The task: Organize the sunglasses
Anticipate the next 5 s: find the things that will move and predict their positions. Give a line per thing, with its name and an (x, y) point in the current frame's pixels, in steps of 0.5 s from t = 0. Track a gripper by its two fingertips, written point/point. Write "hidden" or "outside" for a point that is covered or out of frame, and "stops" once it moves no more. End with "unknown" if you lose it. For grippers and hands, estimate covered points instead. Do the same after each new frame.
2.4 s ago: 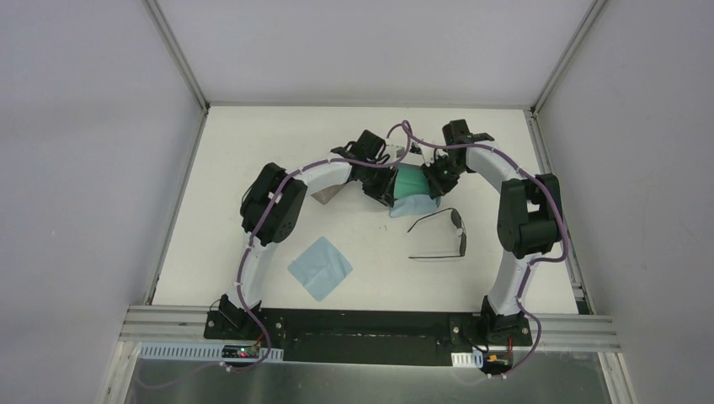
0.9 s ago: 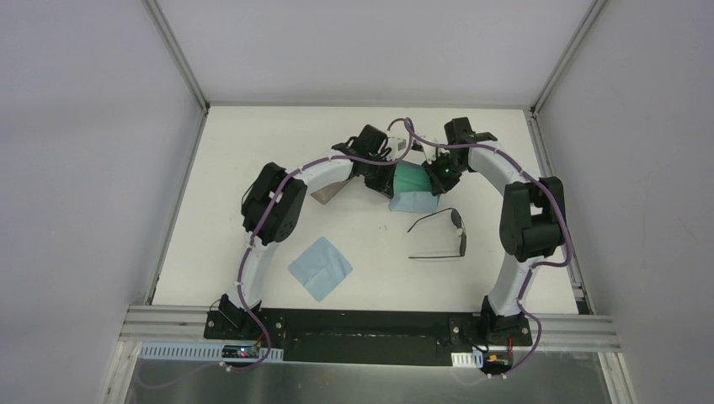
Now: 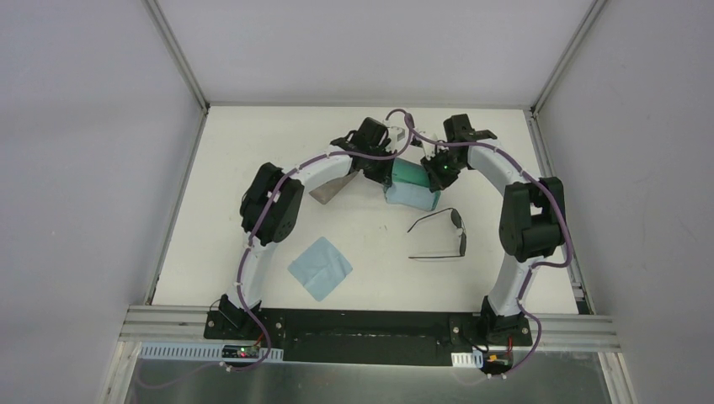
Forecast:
folded light blue cloth: (409, 195) (409, 191) (412, 192) (407, 197) (401, 202) (396, 207) (387, 218) (377, 229) (368, 239) (372, 217) (373, 215)
robot's left gripper: (390, 185)/(390, 185) (389, 174)/(389, 174) (391, 180)/(391, 180) (392, 180)/(392, 180) (392, 177)/(392, 177) (382, 192)/(382, 192) (387, 191)/(387, 191) (377, 200)/(377, 200) (351, 225)/(351, 225) (359, 195)/(361, 196) (342, 200)/(348, 203)
robot's right gripper: (431, 190)/(431, 190) (431, 186)/(431, 186) (434, 187)/(434, 187) (431, 190)/(431, 190) (421, 193)/(421, 193) (415, 209)/(415, 209) (424, 205)/(424, 205) (408, 208)/(408, 208) (384, 238)/(384, 238) (390, 209)/(393, 206) (406, 203)/(410, 197)

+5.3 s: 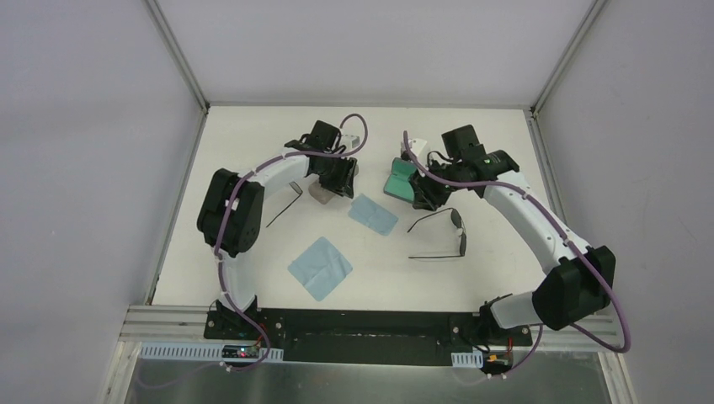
robot's left gripper: (344, 194)/(351, 198) (347, 200)/(351, 202) (354, 204)/(356, 205) (355, 202)/(355, 202) stops
robot's right gripper: (414, 206)/(419, 199) (421, 207)/(426, 200) (423, 207)/(428, 200) (422, 209)/(427, 203) (390, 217)/(391, 212) (381, 225)/(381, 220) (378, 232)/(378, 226) stops

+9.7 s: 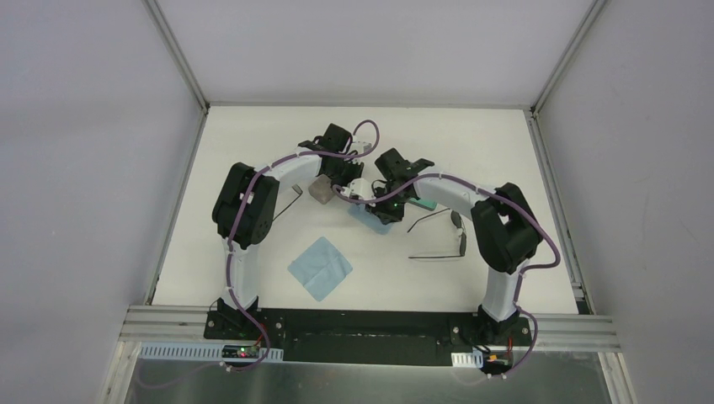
robot's left gripper: (359, 203)/(359, 203) (359, 203)/(359, 203) (359, 203)/(359, 203) (359, 202)/(359, 202) (359, 202)/(359, 202) (358, 204)/(358, 204) (356, 206)/(356, 206) (356, 206)/(356, 206) (354, 210)/(354, 210) (345, 207)/(353, 212) (352, 181)/(359, 187)
robot's right gripper: (383, 223)/(383, 222) (379, 232)/(379, 228) (378, 229)/(378, 228) (378, 227)/(378, 227) (382, 221)/(382, 221) (386, 226)/(386, 226) (384, 229)/(384, 229) (384, 231)/(384, 231) (383, 232)/(383, 232) (385, 229)/(385, 227) (399, 213)/(401, 210)

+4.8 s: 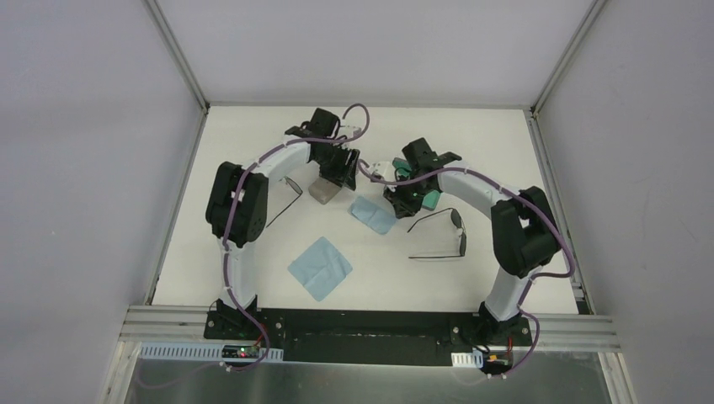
robot's left gripper: (344, 185)/(353, 191) (357, 187)/(363, 193) (359, 192)/(364, 197) (361, 193)/(365, 199) (361, 194)/(364, 199) (361, 194)/(364, 198) (362, 185)/(364, 189) (363, 184)/(366, 189) (364, 187)/(367, 192) (365, 190)/(368, 195) (366, 195)/(368, 199)

